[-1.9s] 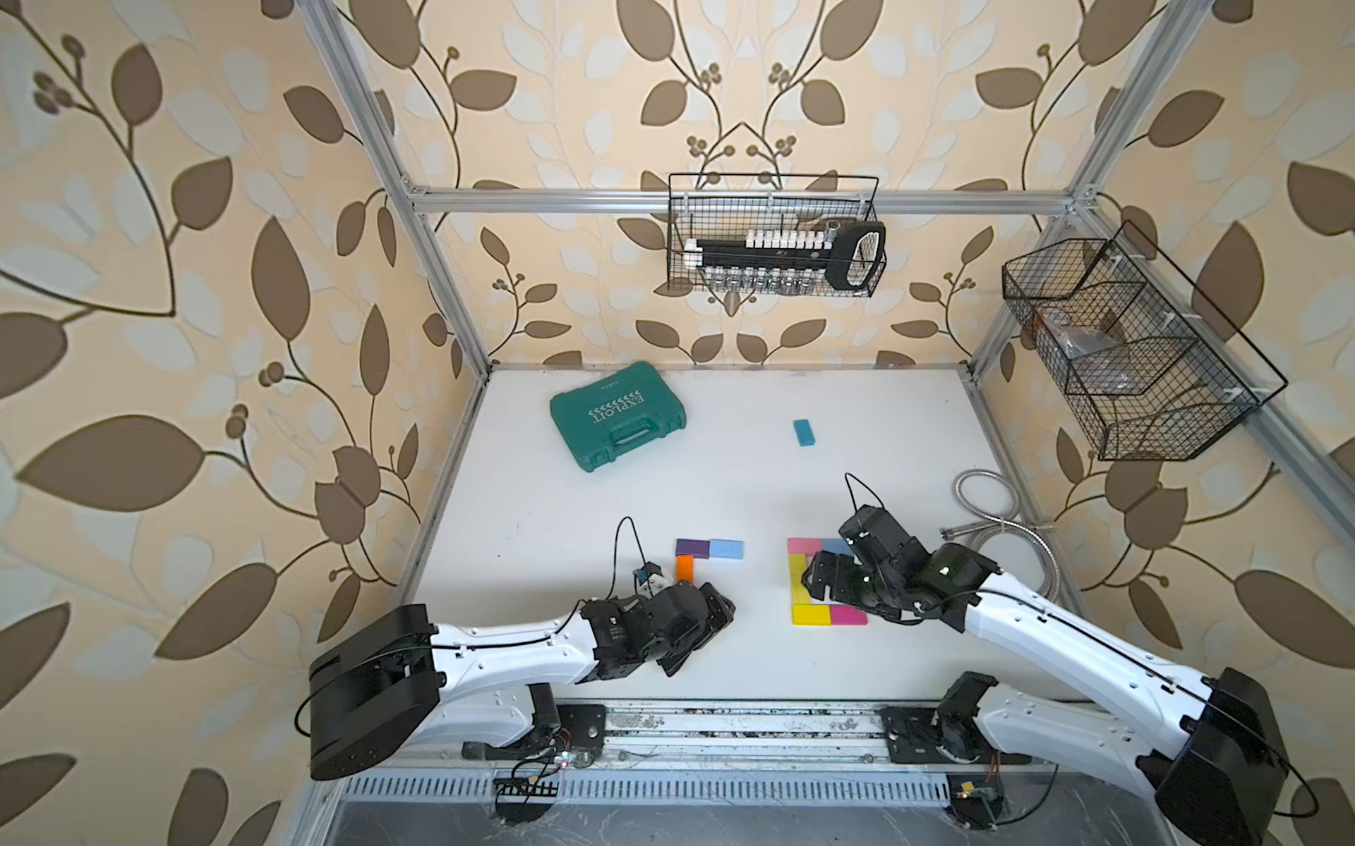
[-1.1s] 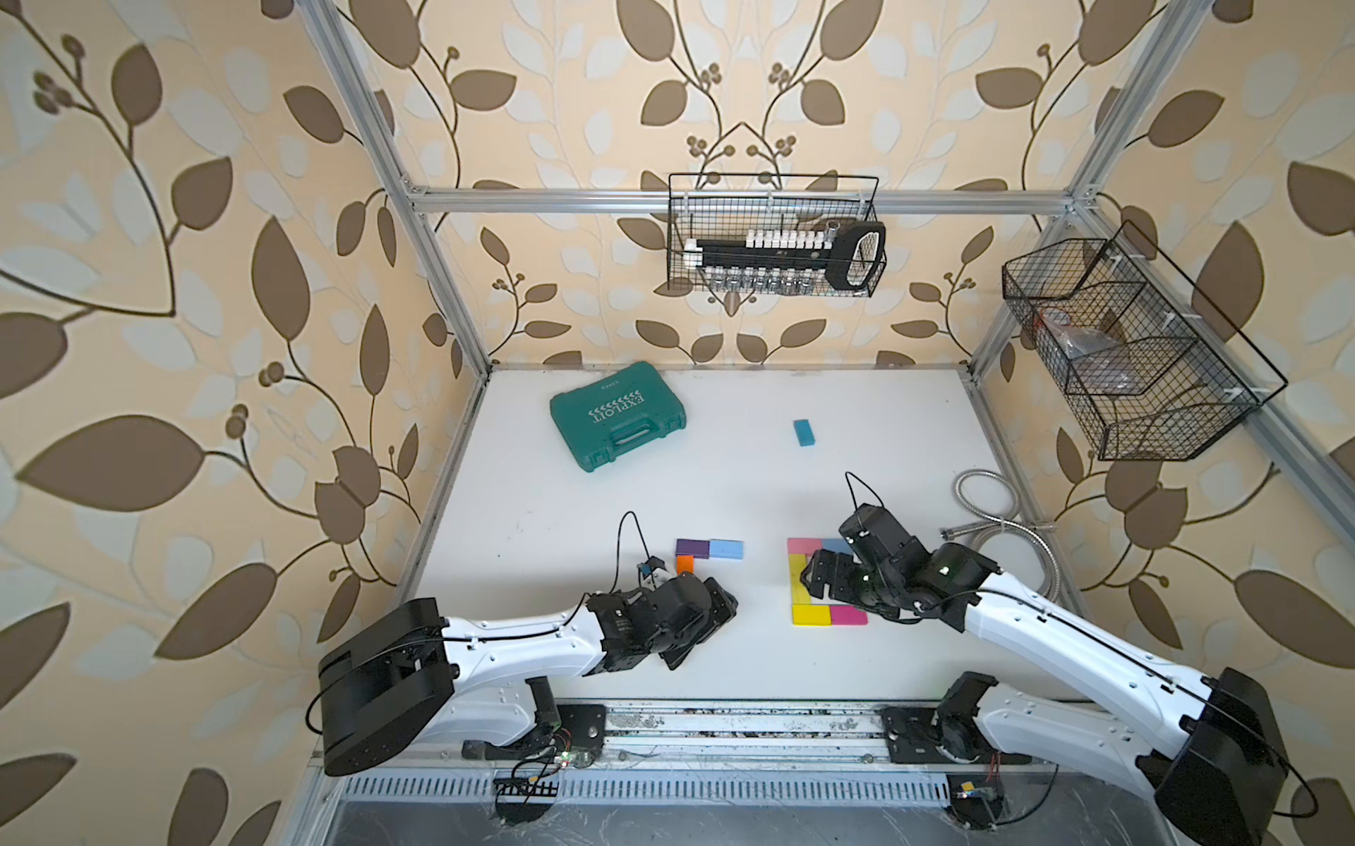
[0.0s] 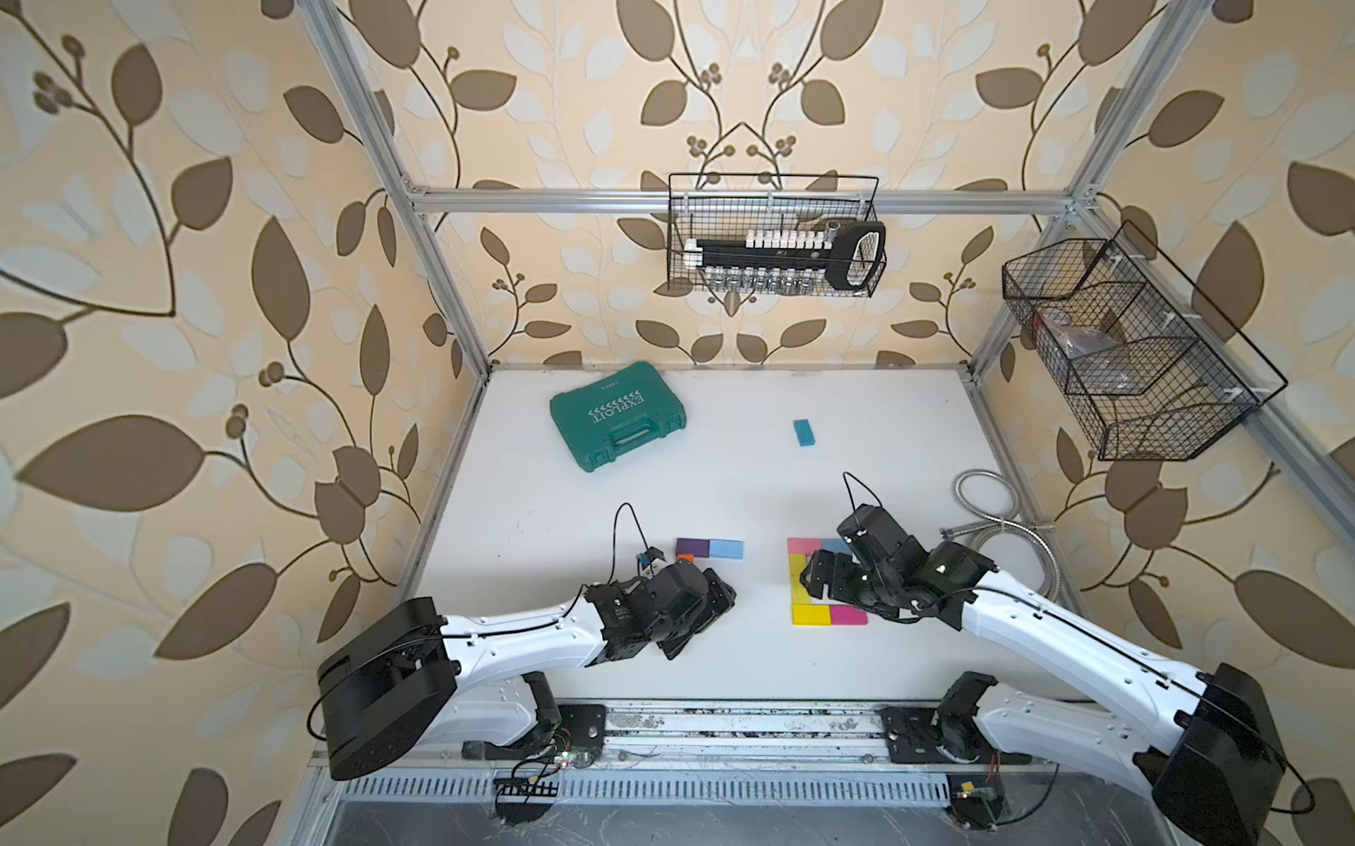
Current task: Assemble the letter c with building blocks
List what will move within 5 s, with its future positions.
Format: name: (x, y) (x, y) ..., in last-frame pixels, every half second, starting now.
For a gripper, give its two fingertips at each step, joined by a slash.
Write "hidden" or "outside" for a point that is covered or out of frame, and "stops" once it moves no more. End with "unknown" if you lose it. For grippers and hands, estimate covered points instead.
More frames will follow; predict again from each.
robot's left gripper: (692, 627)/(731, 592) (696, 593)/(737, 559) (644, 537)/(683, 502) (654, 544)/(691, 509) (658, 543)/(693, 508) (657, 545)/(693, 510) (631, 534)/(667, 498) (622, 548)/(658, 511) (601, 553)/(631, 510) stops
robot's right gripper: (804, 580)/(855, 594) (824, 519)/(873, 541) (811, 440)/(855, 458) (797, 435)/(827, 440) (796, 429)/(818, 431) (797, 432)/(806, 433) (750, 472)/(760, 470) (744, 610)/(753, 602) (732, 632)/(738, 622) (728, 632)/(733, 621) (726, 639)/(740, 611)

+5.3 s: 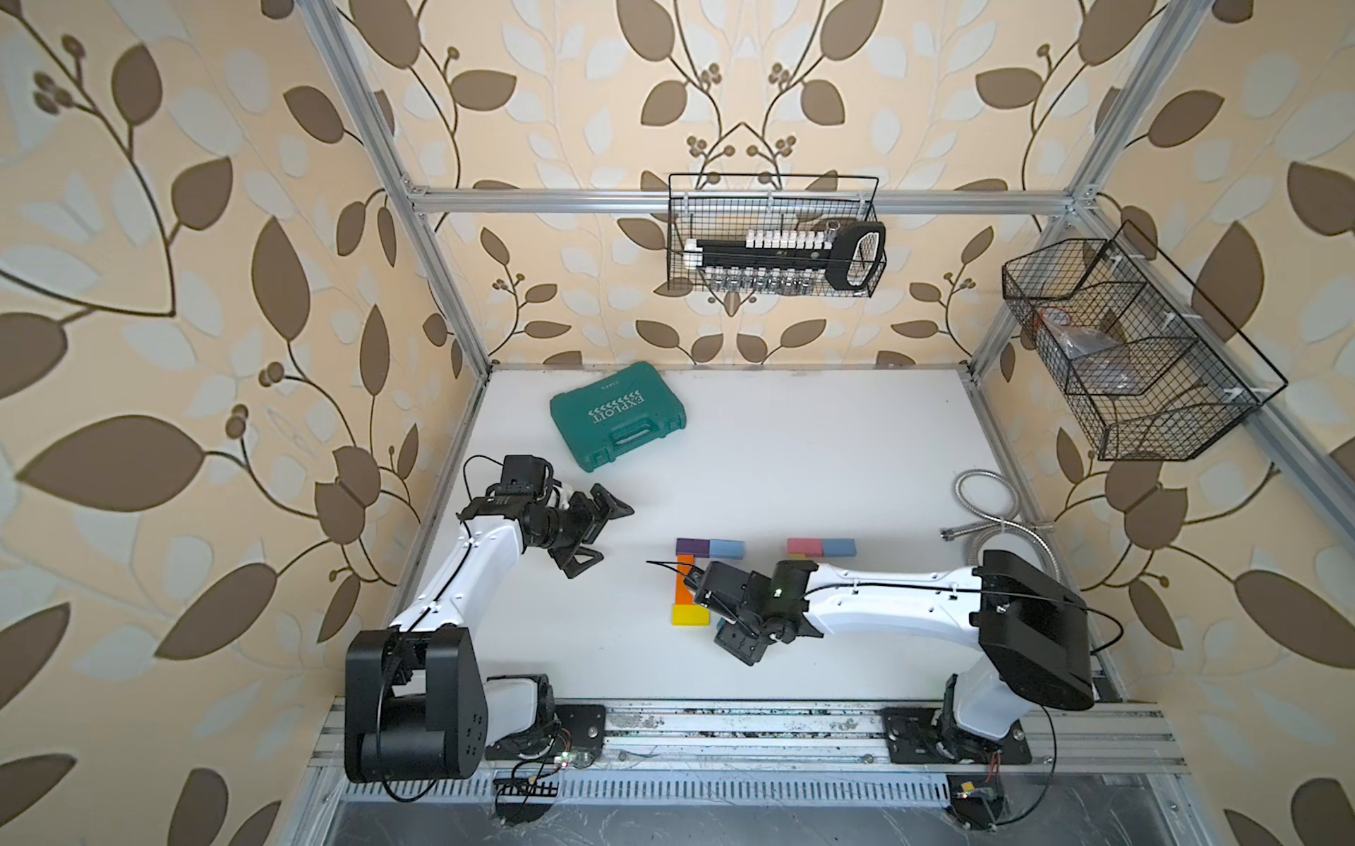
robot's right gripper: (731, 642)/(751, 606) (739, 648)/(759, 612) (741, 645)/(761, 609) (745, 635)/(766, 599) (742, 630)/(763, 595) (744, 632)/(766, 598) (720, 612)/(770, 601) (716, 615)/(764, 622) (709, 611)/(756, 622) stops

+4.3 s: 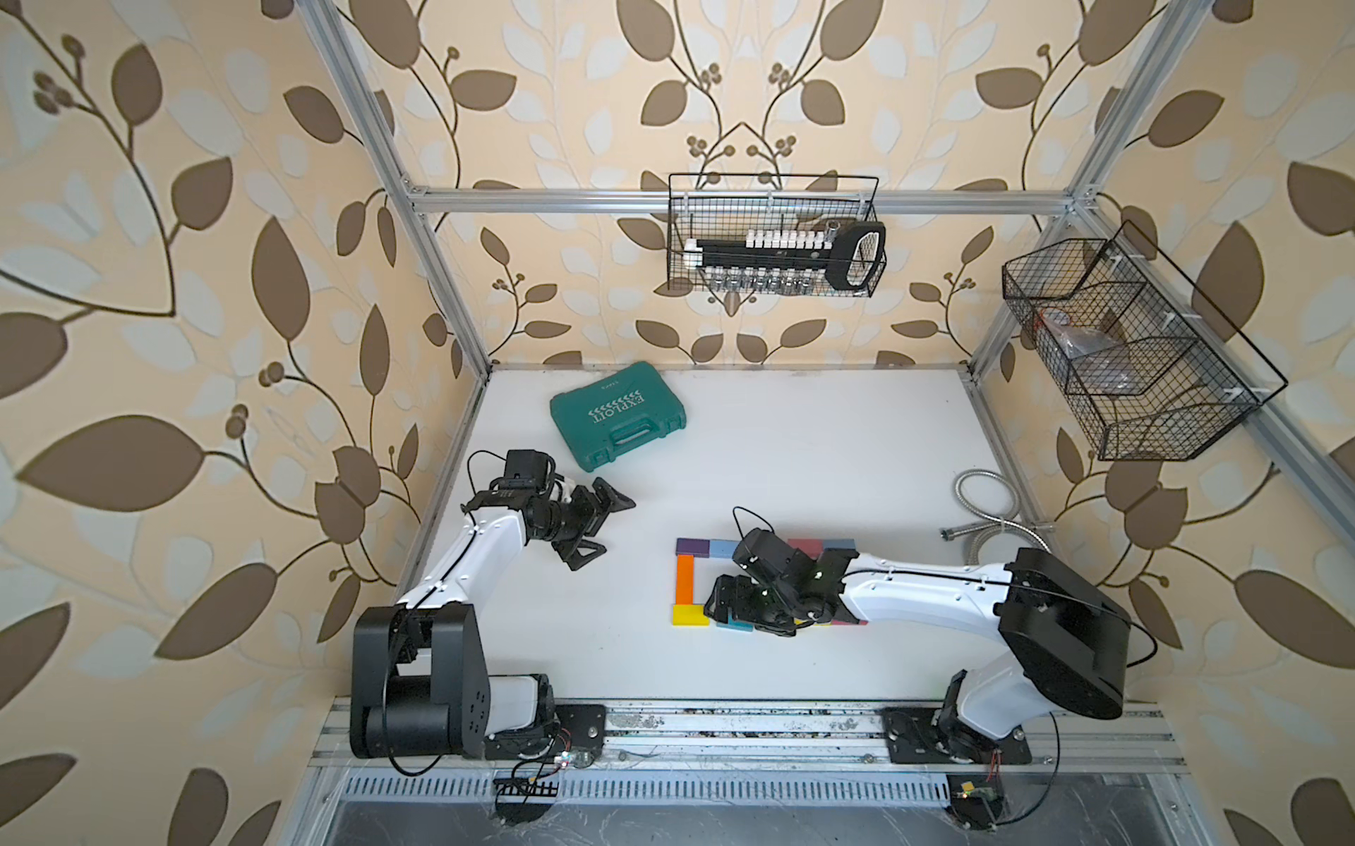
robot's right gripper: (708, 611)/(754, 622) (707, 607)/(753, 619) (708, 609)/(753, 621) (709, 610)/(753, 623) (703, 608)/(746, 622) (707, 613)/(751, 625) (701, 643)/(749, 645) (687, 639)/(735, 640) stops

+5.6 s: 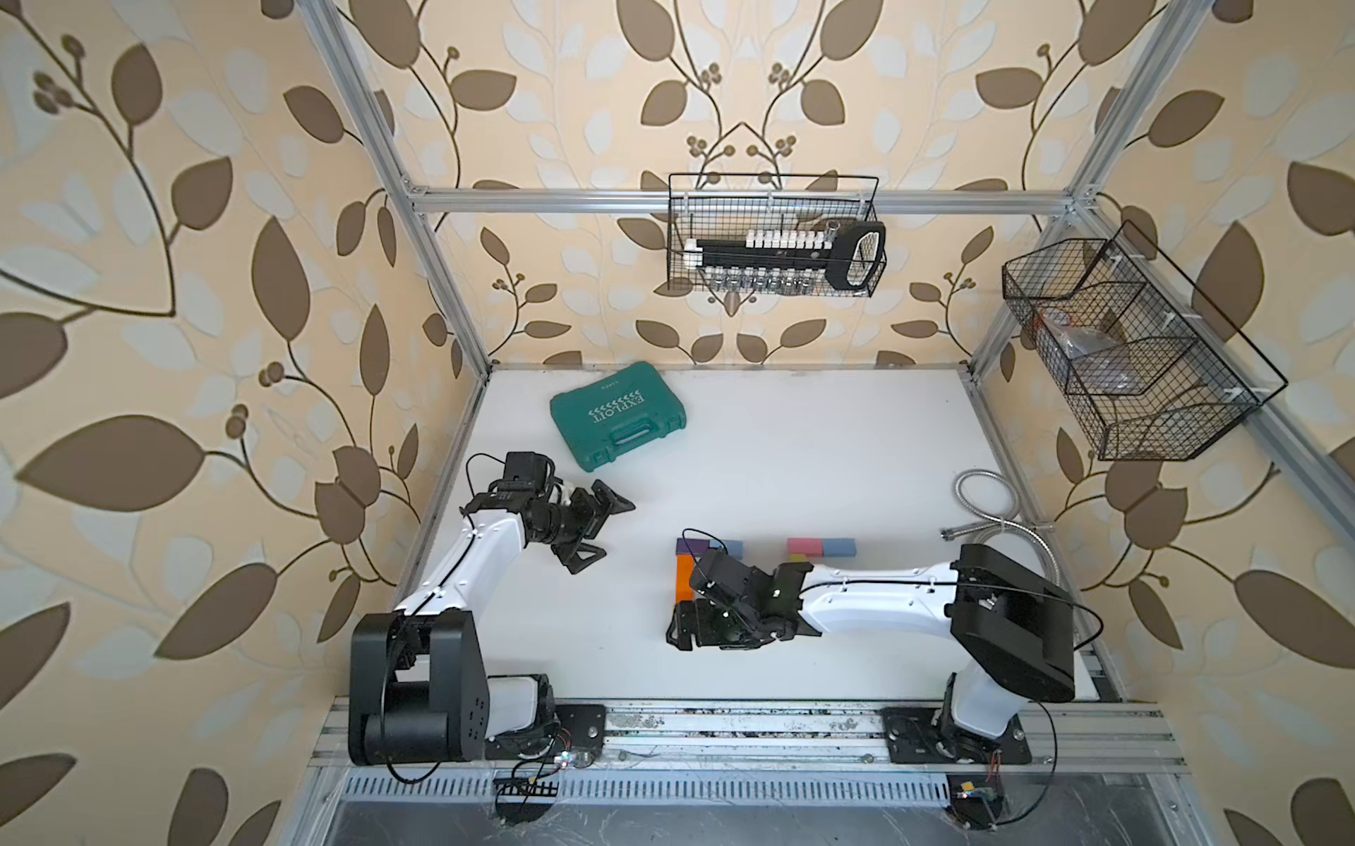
robot's left gripper: (605, 551)/(632, 507) (605, 550)/(632, 506) (605, 550)/(632, 507) (604, 548)/(631, 505) (604, 548)/(631, 505) (604, 548)/(631, 505) (604, 548)/(631, 505) (604, 547)/(631, 505) (586, 504)/(622, 470) (534, 467)/(588, 454) (525, 513)/(580, 507)
robot's right gripper: (670, 638)/(718, 638) (669, 634)/(716, 634) (684, 614)/(731, 616) (714, 597)/(760, 604) (704, 609)/(749, 615) (701, 612)/(746, 618) (699, 613)/(745, 619) (704, 603)/(750, 609) (848, 451)/(892, 474) (927, 451)/(980, 475) (911, 481)/(966, 494)

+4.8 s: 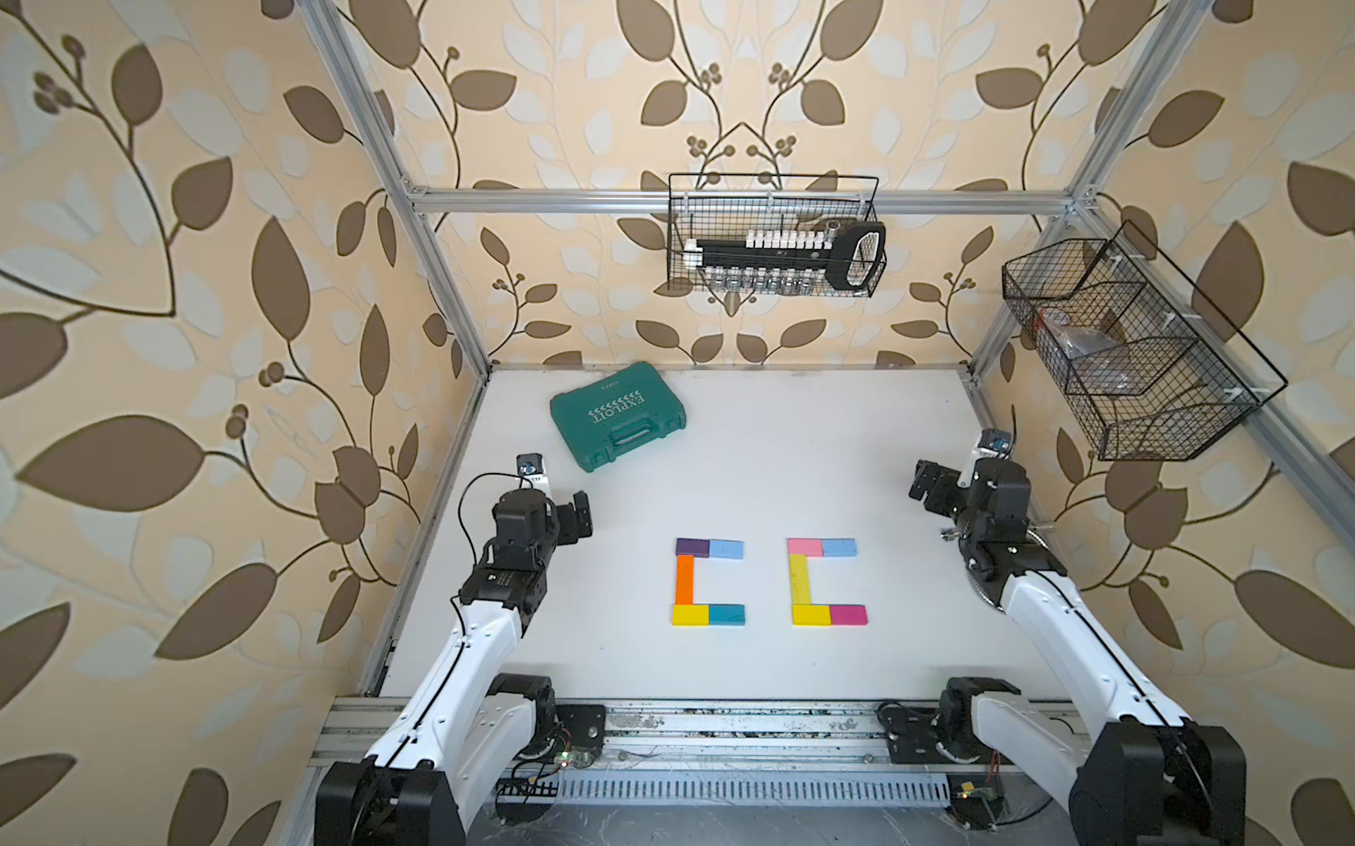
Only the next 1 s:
robot's right gripper: (921, 464)/(976, 481) (894, 486)/(947, 494) (877, 481)/(928, 483)

